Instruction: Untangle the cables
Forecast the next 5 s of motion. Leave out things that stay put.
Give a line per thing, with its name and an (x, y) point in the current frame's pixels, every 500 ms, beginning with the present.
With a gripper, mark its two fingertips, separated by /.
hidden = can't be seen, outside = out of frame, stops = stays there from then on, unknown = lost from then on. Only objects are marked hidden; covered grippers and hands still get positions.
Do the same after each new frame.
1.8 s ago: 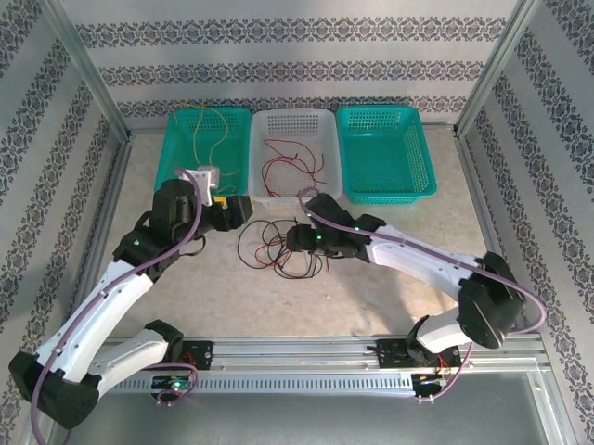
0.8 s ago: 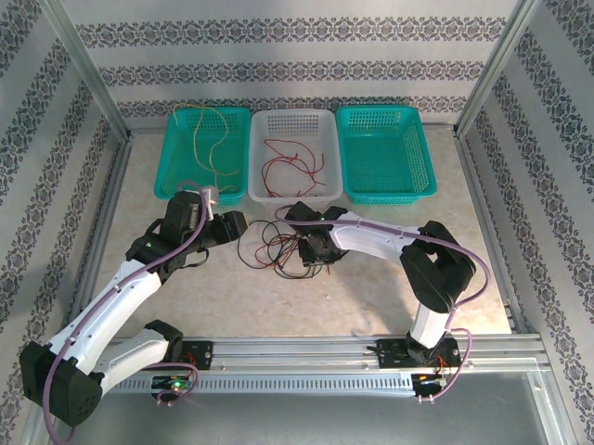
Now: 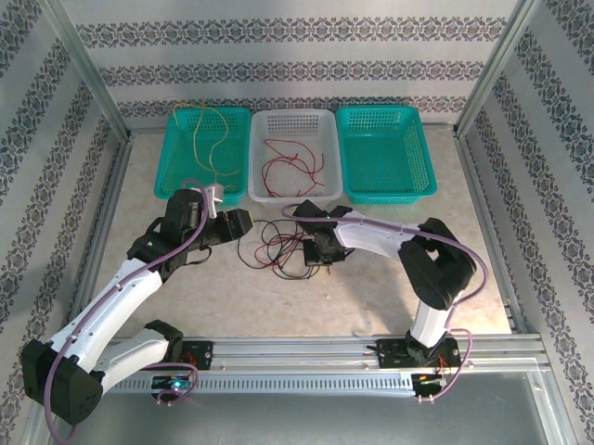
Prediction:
black cable: (297, 256) (293, 227) (291, 191) (304, 170) (303, 162) (280, 165) (269, 166) (271, 166) (276, 169) (324, 155) (372, 141)
black cable: (283, 249) (268, 248) stops
black cable: (292, 259) (278, 261) stops
red cable: (288, 251) (275, 248) stops
robot's left gripper: (238, 223)/(251, 219) (270, 218)/(280, 216) (280, 209)/(289, 209) (293, 211)/(300, 214) (308, 209)/(309, 210) (301, 185)/(301, 185) (284, 151)/(284, 151) (284, 150)/(284, 150) (292, 159)/(292, 159) (290, 172)/(297, 169) (270, 178)/(287, 177)
robot's right gripper: (318, 262)/(319, 262) (298, 226)/(298, 226) (317, 195)/(318, 195) (328, 177)/(328, 177) (325, 168)/(326, 168) (323, 171)/(343, 178) (279, 200)/(297, 199) (272, 183)/(280, 182) (280, 188)/(280, 188) (299, 193)/(300, 193) (379, 144)/(379, 145)

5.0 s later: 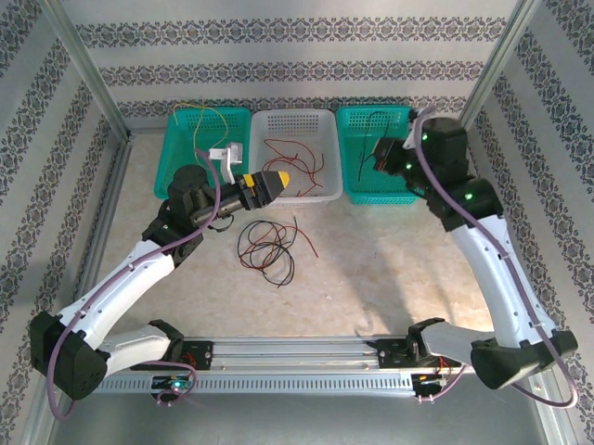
black cable: (372, 141) (389, 164) (381, 167) (374, 169) stops
black cable: (268, 248) (268, 248) (268, 248) (268, 248) (268, 248) (270, 248) (276, 243) (284, 235) (292, 226) (294, 220) (296, 203)
robot's left gripper: (271, 177)/(287, 176) (254, 198)/(277, 194) (254, 215)/(273, 212) (248, 239)/(265, 236) (246, 239)/(261, 235) (245, 237)/(261, 234) (252, 234)/(266, 230) (265, 217)/(280, 213) (292, 201)/(304, 200) (299, 204)/(307, 205) (306, 202)/(306, 202)
robot's right gripper: (378, 145)/(378, 146) (389, 130)/(401, 137) (336, 188)/(356, 190) (292, 253)/(309, 252) (285, 259)/(297, 258) (292, 259)/(293, 259) (298, 238)/(298, 238) (306, 219)/(306, 219) (312, 209)/(313, 209) (316, 202)/(316, 202) (316, 200)/(323, 198)

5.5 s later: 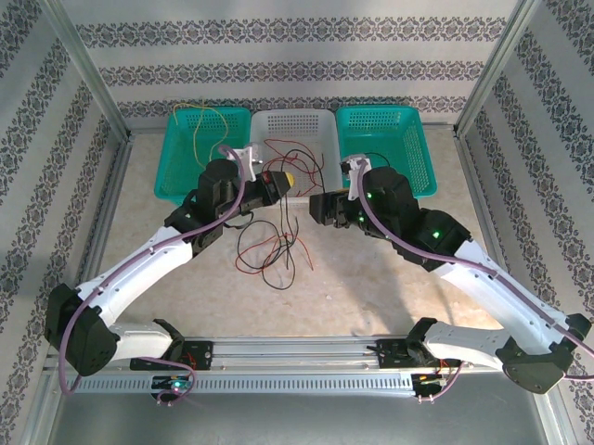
black cable: (297, 186) (298, 179) (299, 172) (303, 184) (319, 179) (327, 172) (335, 167) (344, 162) (356, 162) (375, 172) (379, 172)
robot's left gripper: (291, 178)/(291, 178) (288, 169)/(288, 169) (293, 164)/(293, 164) (288, 169)/(294, 162) (305, 193)/(315, 190) (319, 204)/(331, 210) (324, 211)/(328, 214) (327, 205)/(327, 205) (297, 202)/(312, 201) (258, 207)/(278, 205) (250, 213)/(269, 210)
robot's right gripper: (312, 199)/(335, 195) (285, 212)/(306, 207) (292, 203)/(298, 202) (304, 197)/(305, 197) (328, 172)/(328, 172) (329, 166)/(329, 166) (333, 159)/(333, 159) (335, 159)/(336, 159) (383, 127)/(383, 128) (396, 111)/(407, 118) (348, 156)/(367, 161)

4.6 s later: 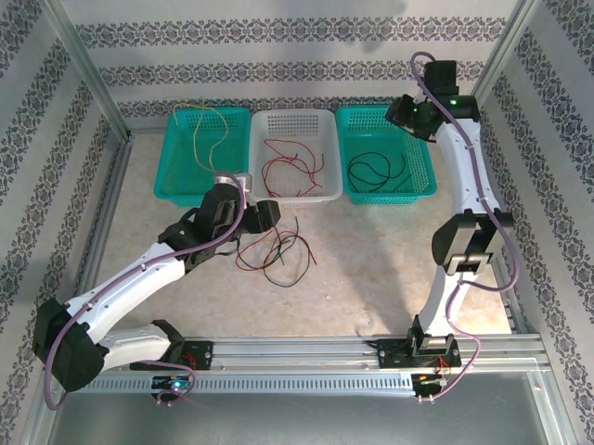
black cable: (286, 258) (286, 258) (286, 258) (286, 258) (287, 259) (292, 240) (316, 208) (306, 187) (306, 185) (305, 183) (302, 183)
robot's left gripper: (256, 209)/(276, 207) (251, 215)/(269, 212) (257, 224)/(273, 221) (241, 222)/(254, 217) (241, 222)/(254, 217) (249, 214)/(263, 209) (281, 198)/(295, 198) (310, 194)/(323, 198) (318, 181)/(329, 184) (326, 176)/(326, 176) (325, 196)/(325, 196)
robot's right gripper: (392, 116)/(404, 124) (336, 176)/(355, 180) (295, 250)/(311, 250) (277, 256)/(288, 256) (283, 257)/(283, 257) (289, 229)/(290, 229) (312, 184)/(312, 184) (306, 164)/(306, 164) (303, 153)/(303, 153) (303, 147)/(303, 147) (331, 116)/(331, 118)

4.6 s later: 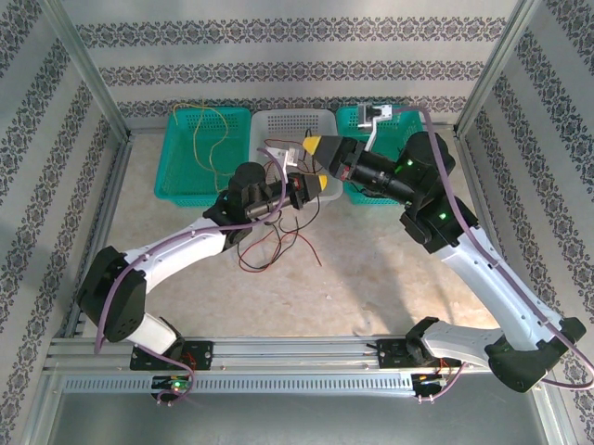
black cable: (304, 183) (301, 183) (298, 184) (294, 184) (295, 184) (302, 181) (328, 170) (347, 172) (365, 174) (377, 175) (377, 175)
robot's left gripper: (325, 178)/(325, 179) (328, 202)/(328, 202) (315, 185)/(315, 185) (332, 190)/(332, 190) (333, 197)/(333, 197) (333, 201)/(331, 201) (329, 207)/(329, 207) (280, 196)/(294, 193) (234, 219)/(257, 216) (237, 228)/(256, 226) (244, 243)/(260, 242)
robot's right gripper: (306, 142)/(306, 142) (334, 111)/(338, 120) (333, 150)/(350, 160) (311, 173)/(324, 175) (310, 166)/(317, 167) (328, 157)/(328, 157) (345, 146)/(346, 146) (384, 119)/(385, 119) (403, 118)/(410, 123) (394, 134)/(408, 142) (323, 204)/(341, 205)

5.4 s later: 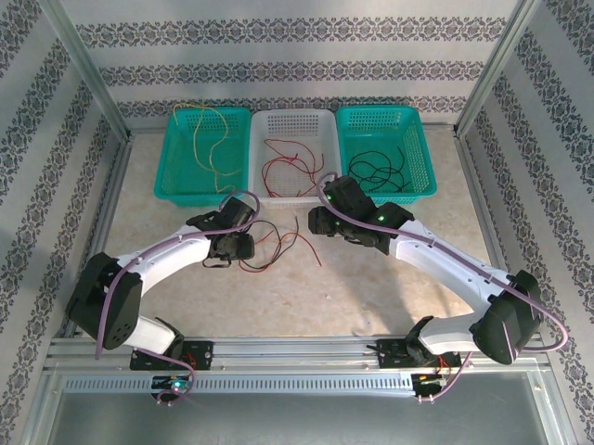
red cable: (278, 251) (278, 251) (279, 248) (283, 227) (301, 210) (305, 212) (312, 216) (313, 207) (300, 185) (287, 178) (274, 182)
robot's left gripper: (235, 251)/(248, 250) (234, 261)/(244, 260) (241, 259)/(242, 259) (250, 224)/(250, 224) (273, 194)/(273, 194) (284, 192)/(284, 192) (293, 195)/(293, 195) (299, 190)/(299, 190) (283, 169)/(283, 169) (266, 154)/(266, 154) (262, 151)/(262, 151)
robot's right gripper: (314, 219)/(332, 219) (313, 213)/(331, 214) (318, 208)/(336, 209) (317, 205)/(337, 207) (302, 184)/(324, 185) (295, 160)/(308, 160) (286, 153)/(286, 153) (284, 149)/(297, 150) (305, 181)/(330, 182) (288, 195)/(311, 193) (286, 198)/(294, 197)

